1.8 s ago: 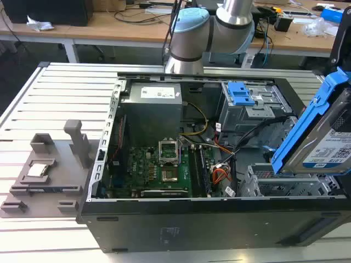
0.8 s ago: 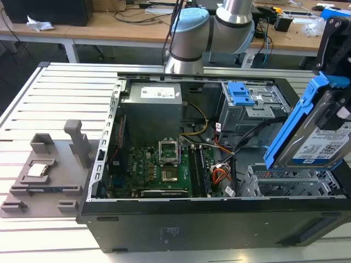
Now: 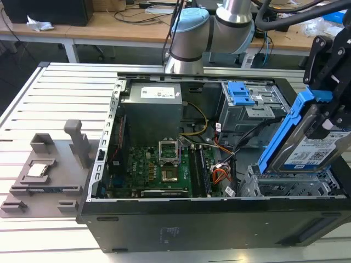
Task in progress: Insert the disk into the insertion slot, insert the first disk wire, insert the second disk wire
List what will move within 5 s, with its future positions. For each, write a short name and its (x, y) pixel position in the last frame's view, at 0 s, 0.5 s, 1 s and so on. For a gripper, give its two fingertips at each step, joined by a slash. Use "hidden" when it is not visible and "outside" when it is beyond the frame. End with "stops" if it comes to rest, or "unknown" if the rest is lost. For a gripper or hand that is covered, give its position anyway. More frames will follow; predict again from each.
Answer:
hard disk in blue caddy: (313, 133) (309, 136) (306, 139) (303, 142) (301, 145) (297, 149) (294, 153) (293, 154) (291, 156) (290, 158) (275, 186)
gripper: (307, 118)/(316, 132) (302, 120)/(311, 133) (300, 122)/(308, 136) (298, 126)/(306, 139) (295, 130)/(303, 143) (293, 134)/(300, 147) (290, 138)/(297, 151) (288, 142)/(294, 155) (286, 144)/(293, 157) stops

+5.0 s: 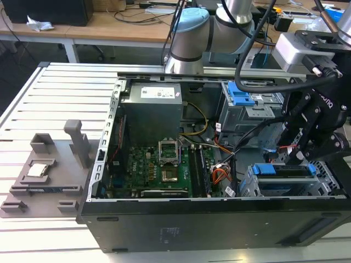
gripper: (285, 142)/(294, 159) (287, 147)/(291, 155) (289, 150)/(289, 151) (289, 150)/(289, 151) (297, 147)/(298, 148) (299, 136)/(299, 136) (306, 133)/(306, 133) (311, 135)/(312, 135) (311, 134)/(312, 136) (308, 130)/(315, 140) (308, 130)/(316, 141)

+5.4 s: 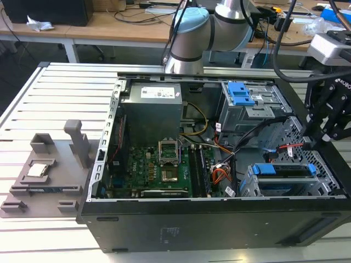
red wire with black connector: (298, 146) (298, 146) (299, 146) (299, 146) (299, 146) (299, 146) (299, 145) (300, 145) (297, 145) (292, 145) (284, 145)
gripper: (309, 133)/(318, 143) (308, 135)/(317, 145) (306, 136)/(315, 146) (308, 138)/(317, 148) (311, 141)/(314, 145) (311, 142)/(314, 144) (312, 141)/(314, 143) (313, 139)/(315, 142) (310, 140)/(313, 142) (301, 140)/(304, 142) (295, 140)/(297, 143)

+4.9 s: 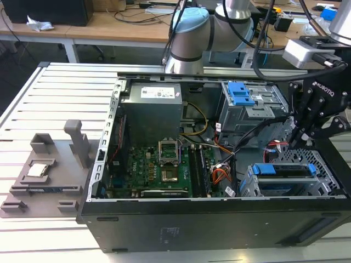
red wire with black connector: (285, 145) (283, 146) (283, 148) (285, 152) (286, 153) (286, 154) (286, 155) (287, 159) stops
gripper: (296, 140)/(298, 143) (293, 140)/(295, 143) (293, 143)/(296, 146) (296, 149)/(299, 152) (296, 151)/(299, 153) (296, 150)/(298, 153) (296, 152)/(298, 156) (296, 157)/(298, 160) stops

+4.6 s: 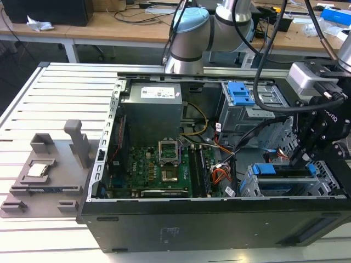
gripper: (298, 157)/(300, 160) (299, 158)/(301, 161) (299, 159)/(301, 162) (298, 161)/(300, 164) (298, 161)/(300, 164) (297, 161)/(300, 165) (305, 148)/(308, 153) (308, 146)/(309, 146) (308, 146)/(308, 146) (305, 146)/(305, 146) (299, 146)/(299, 146)

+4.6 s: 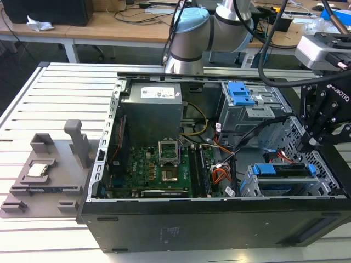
gripper: (304, 146)/(304, 146) (297, 146)/(297, 146) (290, 146)/(291, 146) (282, 143)/(282, 143) (278, 142)/(278, 142) (277, 145)/(277, 145) (278, 145)/(278, 146) (275, 142)/(281, 150) (272, 146)/(279, 153) (272, 149)/(278, 157) (274, 153)/(280, 161)

